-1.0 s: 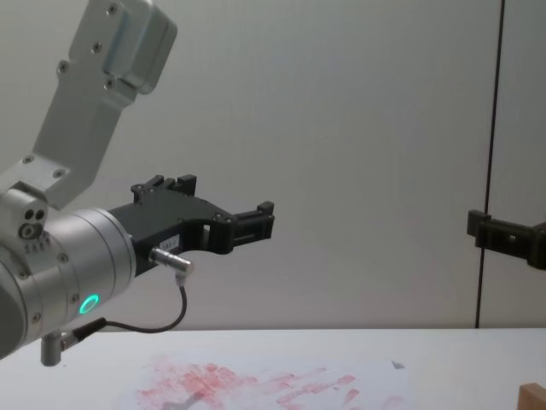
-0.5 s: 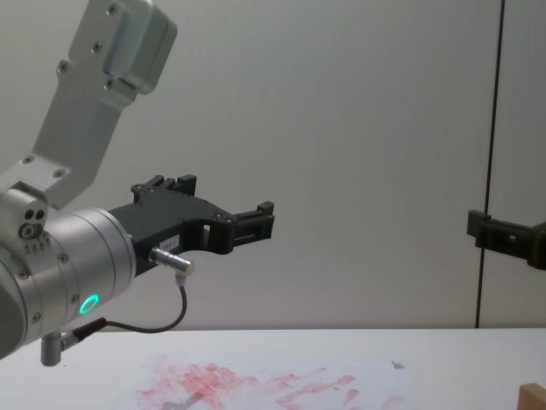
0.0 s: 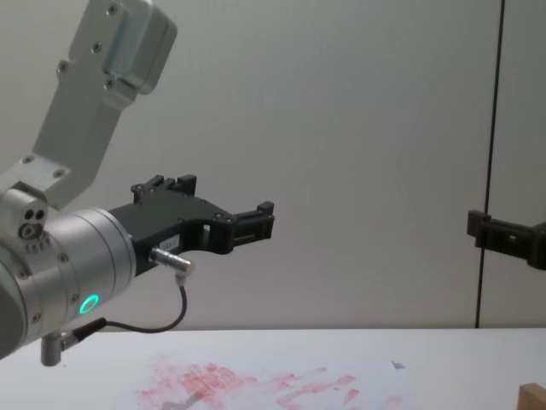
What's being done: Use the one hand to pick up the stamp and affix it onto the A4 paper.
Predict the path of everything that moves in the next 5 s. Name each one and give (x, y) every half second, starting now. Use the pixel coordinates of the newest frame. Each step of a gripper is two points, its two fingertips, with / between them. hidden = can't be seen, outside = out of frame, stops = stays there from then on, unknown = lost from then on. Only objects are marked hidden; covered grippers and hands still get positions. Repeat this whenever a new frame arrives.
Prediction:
wooden stamp: (537, 404) (537, 404) (537, 404) (537, 404) (537, 404) (537, 404) (537, 404) (532, 406) (507, 359) (415, 316) (361, 381)
right gripper: (472, 222)/(544, 214) (488, 237)/(544, 228) outside outside (531, 387)/(544, 372) (508, 408)/(544, 393) (513, 408)/(544, 395) (520, 407)/(543, 399) (491, 351)/(517, 342) (404, 308)/(427, 300) (348, 379)/(372, 369)

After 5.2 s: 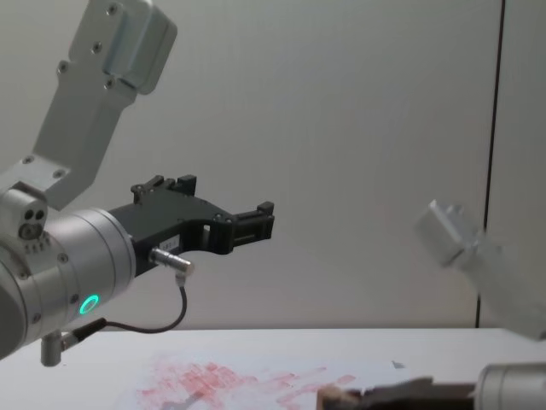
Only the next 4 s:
wooden stamp: (340, 407) hidden (317, 372) (369, 307) (437, 307) (491, 352) (534, 389) (530, 398) (528, 404)
white paper with red ink marks: (268, 389) (252, 395) (248, 389) stops
right gripper: (326, 407)/(351, 397) (309, 408)/(333, 408) (304, 369)/(327, 363) (357, 300)/(379, 293) (426, 300)/(447, 294) (482, 347)/(502, 340) (523, 387)/(544, 378) (506, 401)/(544, 387) (497, 408)/(544, 392)

